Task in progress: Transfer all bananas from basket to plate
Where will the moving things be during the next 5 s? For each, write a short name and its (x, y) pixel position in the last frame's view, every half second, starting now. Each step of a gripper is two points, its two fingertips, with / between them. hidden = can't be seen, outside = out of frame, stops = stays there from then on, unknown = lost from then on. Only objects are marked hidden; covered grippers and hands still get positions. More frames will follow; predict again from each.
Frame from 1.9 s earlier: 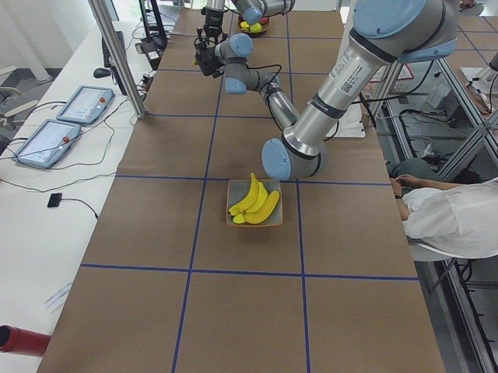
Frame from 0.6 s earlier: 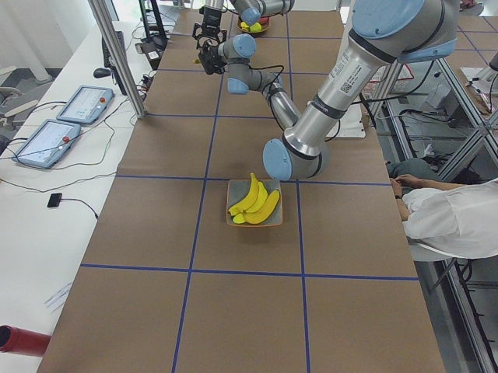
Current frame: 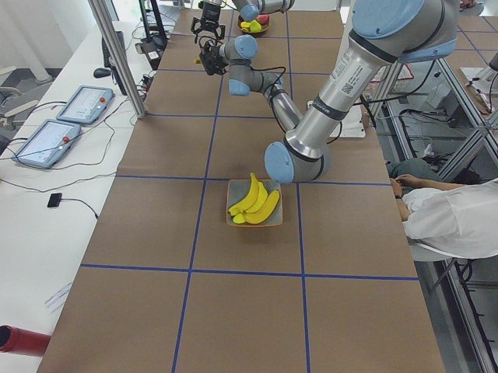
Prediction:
yellow banana: (205, 59) (216, 90) (227, 120) (235, 151) (233, 181) (238, 189) (244, 194) (250, 198) (252, 197) stops
robot's left gripper: (207, 67)/(203, 57) (219, 83)/(216, 74) (234, 121)/(231, 111) (234, 163)/(231, 153) (233, 196)/(230, 185) (245, 201)/(242, 190) (252, 204)/(249, 194) (253, 202)/(250, 192) (254, 205)/(250, 195) (255, 208)/(251, 198) (260, 211)/(254, 192)
robot's right gripper: (197, 46)/(214, 50) (198, 40)/(215, 44) (200, 40)/(215, 42) (204, 35)/(216, 35) (203, 33)/(216, 33) (204, 33)/(216, 33) (204, 33)/(216, 33) stops

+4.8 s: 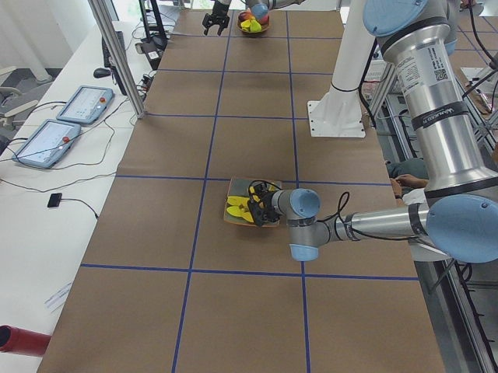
robot's left gripper: (258, 208)/(253, 196) (263, 209)/(256, 188) (262, 211)/(255, 188) (240, 224)/(238, 199) (204, 228)/(209, 204) (191, 232)/(201, 211) (196, 228)/(206, 205) (201, 226)/(210, 203) (204, 229)/(213, 205) (208, 234)/(216, 210) (205, 239)/(212, 214)
robot's right gripper: (206, 36)/(218, 36) (206, 37)/(218, 37) (210, 36)/(222, 35) (217, 28)/(225, 24) (229, 19)/(231, 11) (241, 14)/(238, 6) stops

